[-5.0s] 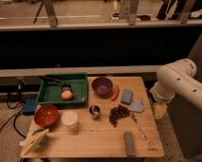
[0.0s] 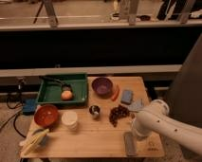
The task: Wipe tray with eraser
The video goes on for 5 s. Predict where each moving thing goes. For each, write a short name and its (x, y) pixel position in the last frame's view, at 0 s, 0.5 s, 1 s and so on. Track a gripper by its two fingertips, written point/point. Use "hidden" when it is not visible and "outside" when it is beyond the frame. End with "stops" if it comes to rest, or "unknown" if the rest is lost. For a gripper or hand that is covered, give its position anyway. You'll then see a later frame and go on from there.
robot's right gripper: (136, 150)/(126, 126) (135, 152)/(125, 127) (134, 152)/(125, 130) (131, 146)/(127, 137) (130, 138)/(128, 134) (132, 144)/(123, 130) (136, 151)/(115, 133) (133, 153)/(110, 140) (131, 150)/(109, 139) (133, 150)/(111, 140) (138, 148)/(116, 137)

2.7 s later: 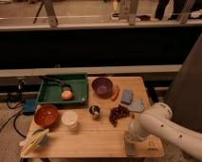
gray rectangular eraser: (130, 144) (130, 144) (130, 144) (130, 144) (130, 144) (130, 144) (129, 144) (127, 144) (130, 142) (130, 139) (129, 134)
robot's right gripper: (133, 148)/(119, 130) (135, 152)/(113, 138) (132, 152)/(109, 140) (131, 150)/(109, 139) (136, 149)/(113, 139) (137, 148)/(115, 137) (134, 147)/(117, 138) (127, 144)/(123, 141) (129, 142)/(127, 141) (130, 137)/(128, 136) (127, 131)/(126, 131)

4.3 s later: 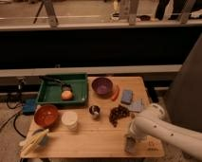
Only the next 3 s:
gray rectangular eraser: (131, 142) (129, 136) (125, 130) (118, 124) (111, 119) (103, 113) (96, 107)
robot's right gripper: (129, 140)/(128, 139) (128, 134)/(126, 133) (124, 128)/(122, 127) (117, 122)/(116, 122) (108, 117)/(106, 116) (101, 112)/(100, 112) (94, 106)/(92, 106)

